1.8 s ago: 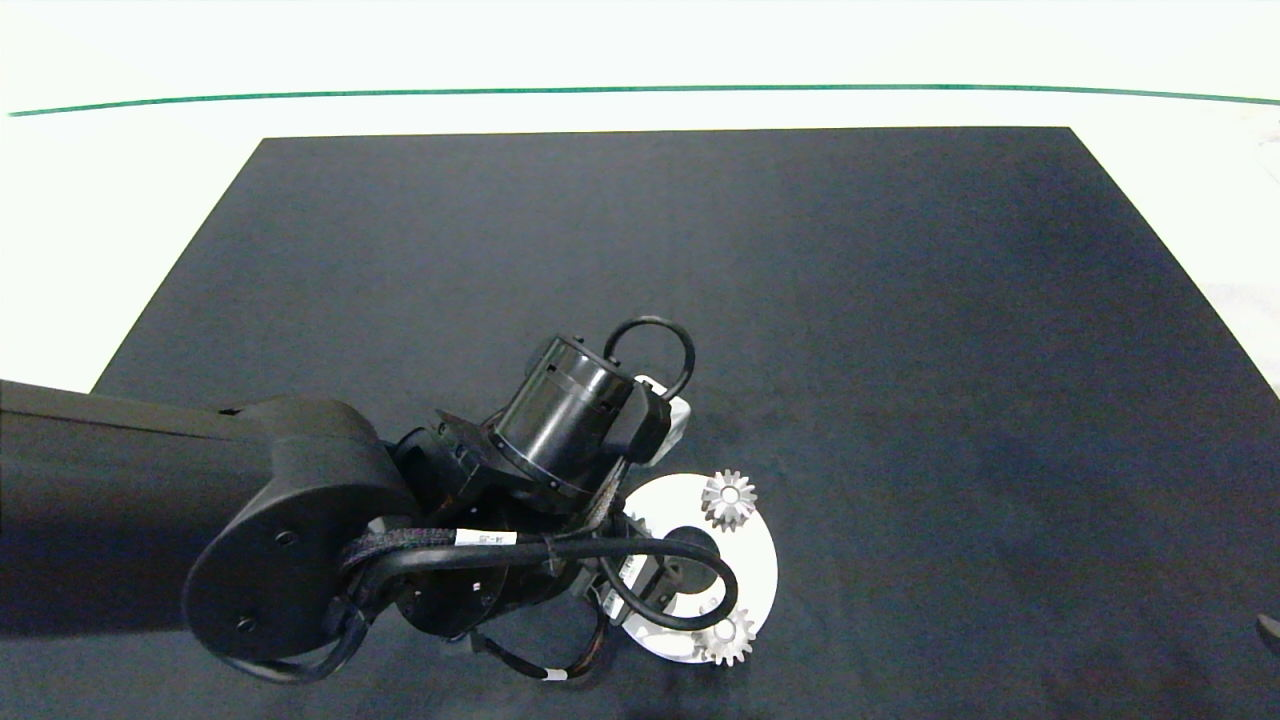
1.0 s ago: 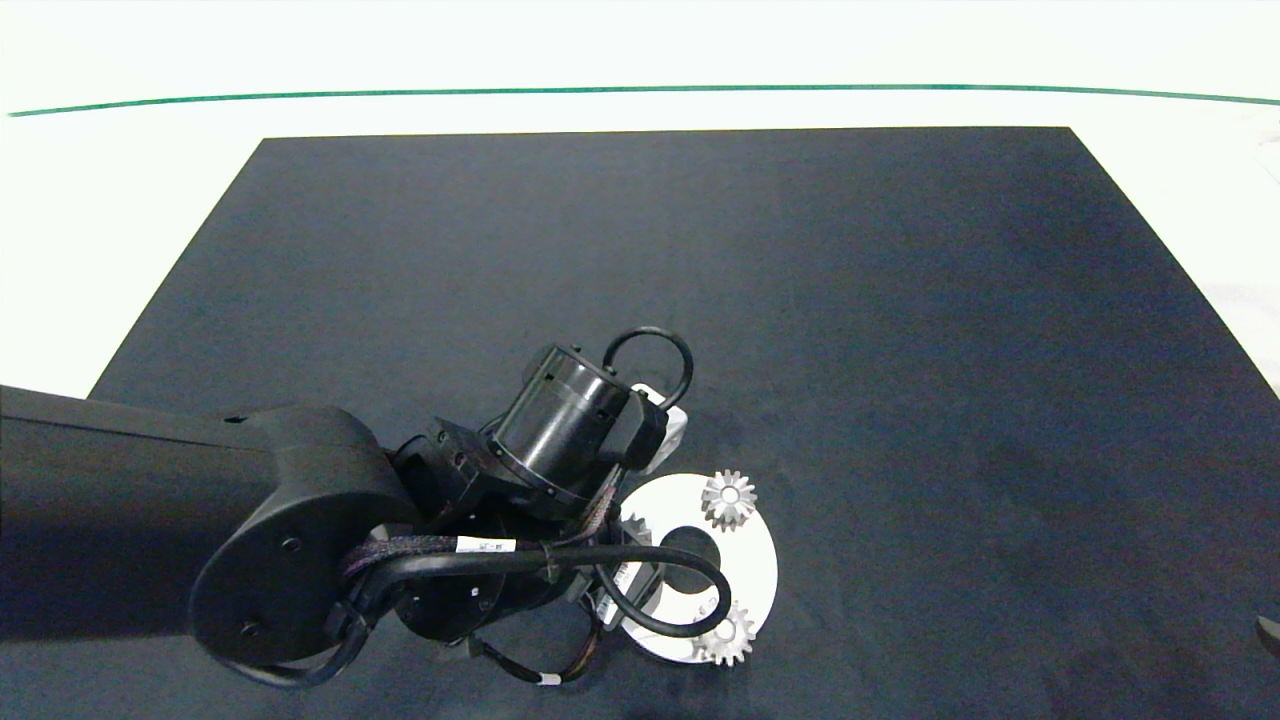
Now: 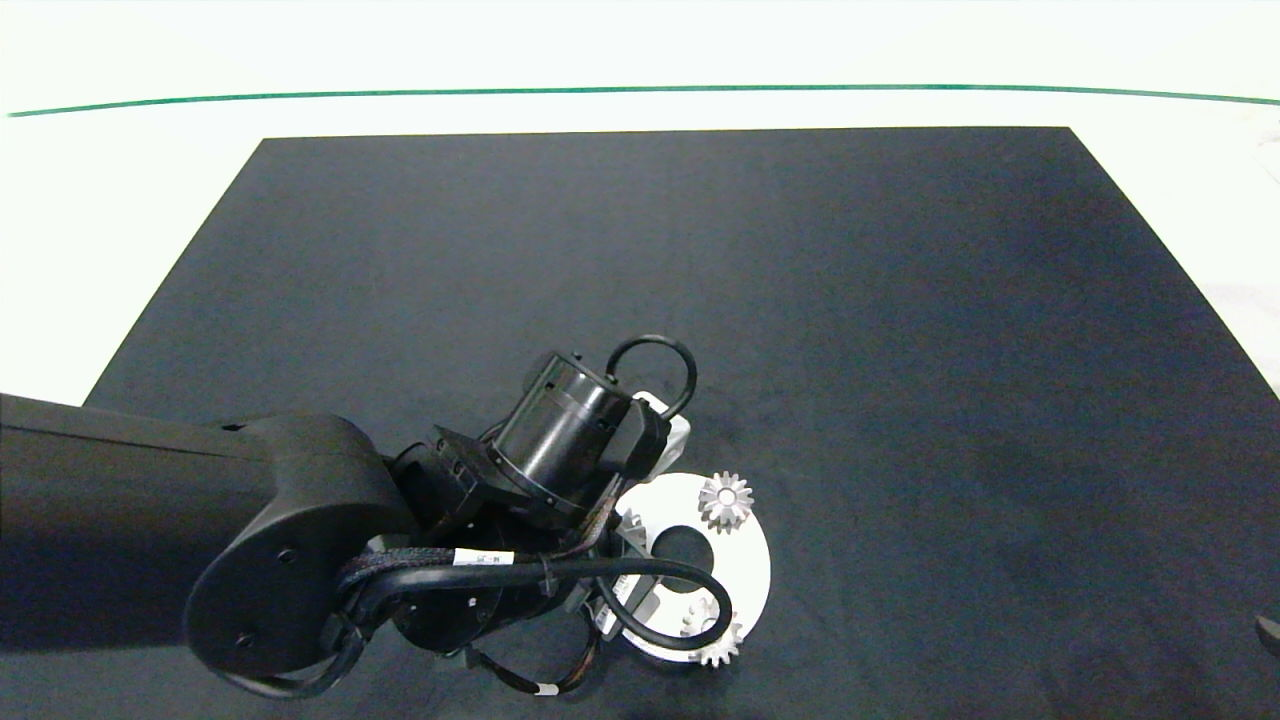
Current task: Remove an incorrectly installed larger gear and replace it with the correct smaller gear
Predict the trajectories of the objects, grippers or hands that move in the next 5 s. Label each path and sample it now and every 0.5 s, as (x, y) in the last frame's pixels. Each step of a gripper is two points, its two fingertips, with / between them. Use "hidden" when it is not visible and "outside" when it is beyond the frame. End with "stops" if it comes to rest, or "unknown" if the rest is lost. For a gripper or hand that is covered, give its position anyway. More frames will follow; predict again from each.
larger silver gear: (622, 532) (619, 522) (612, 508) (555, 455) (506, 417) (494, 418) (494, 423) hidden hidden hidden hidden
robot's left gripper: (595, 515)/(633, 553) (600, 520)/(626, 545) (601, 510)/(616, 524) (558, 457)/(574, 470) (491, 420)/(506, 430) (486, 421)/(501, 430) (452, 392)/(542, 449) (450, 382)/(544, 438) (534, 391)/(641, 439) (554, 417)/(656, 469) (553, 415)/(653, 464)

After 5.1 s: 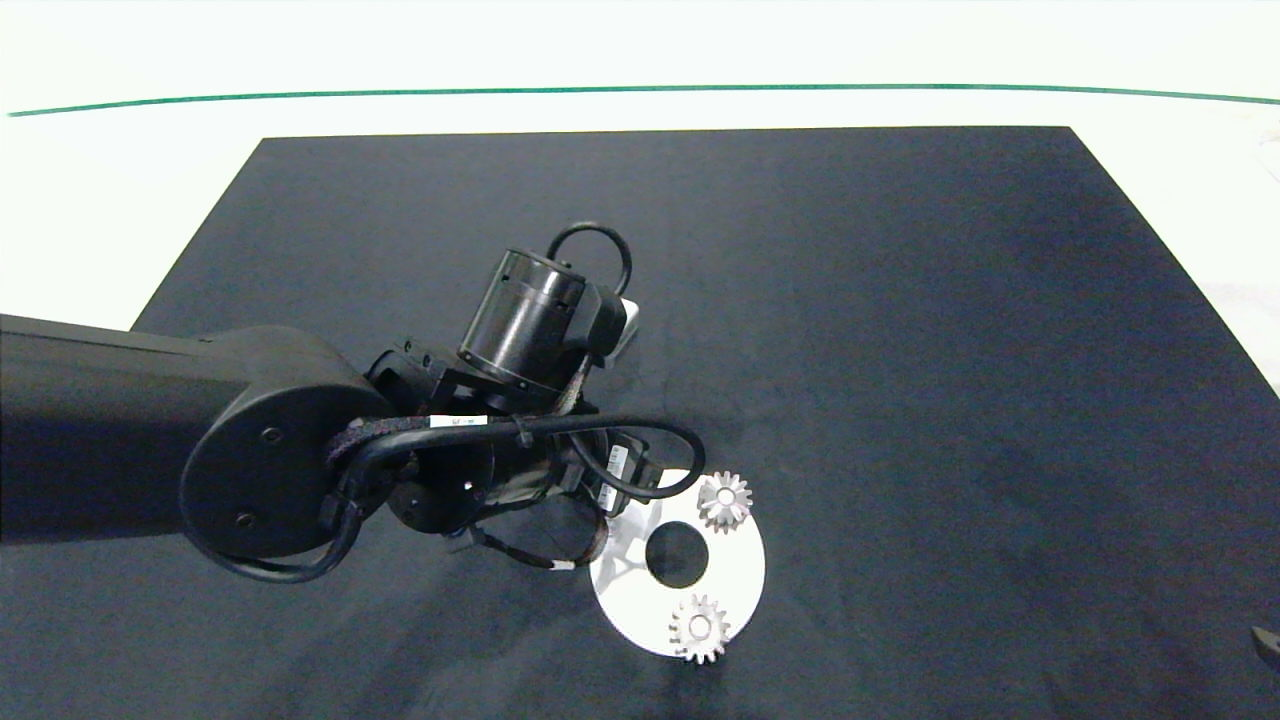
smaller silver gear: hidden hidden hidden hidden hidden hidden hidden hidden (572, 470) (594, 491) (604, 502)
robot's left gripper: (553, 415)/(653, 465) (552, 414)/(645, 458) (559, 422)/(636, 460) (565, 430)/(626, 460) (573, 436)/(618, 459) (578, 441)/(608, 457) (577, 437)/(598, 448) (542, 415)/(565, 428) (566, 485)/(590, 505) (600, 512)/(622, 535) (588, 492)/(610, 511)

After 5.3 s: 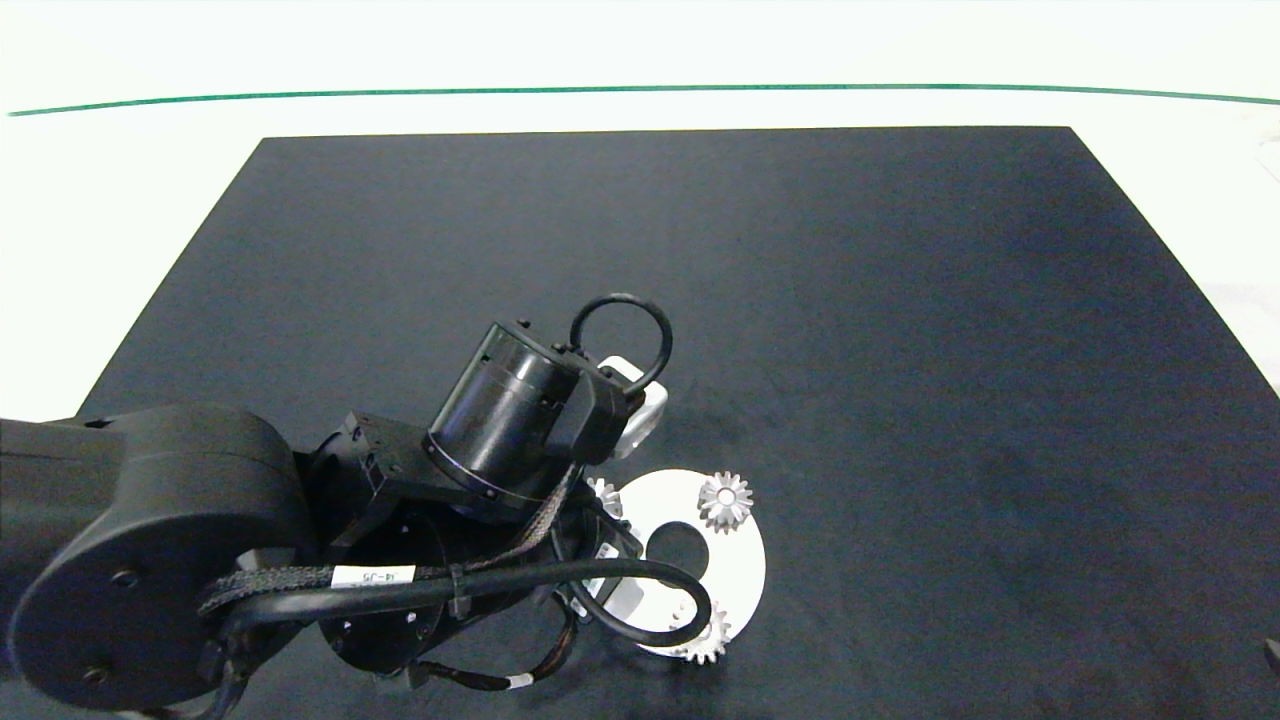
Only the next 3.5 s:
smaller silver gear: (598, 500) (600, 508) (609, 503) (610, 509) (612, 517) (613, 529) (618, 538) (618, 538)
robot's left gripper: (585, 494)/(607, 513) (586, 501)/(607, 521) (598, 496)/(619, 515) (595, 503)/(616, 522) (596, 508)/(617, 528) (597, 513)/(618, 532) (604, 524)/(625, 545) (569, 489)/(661, 581)

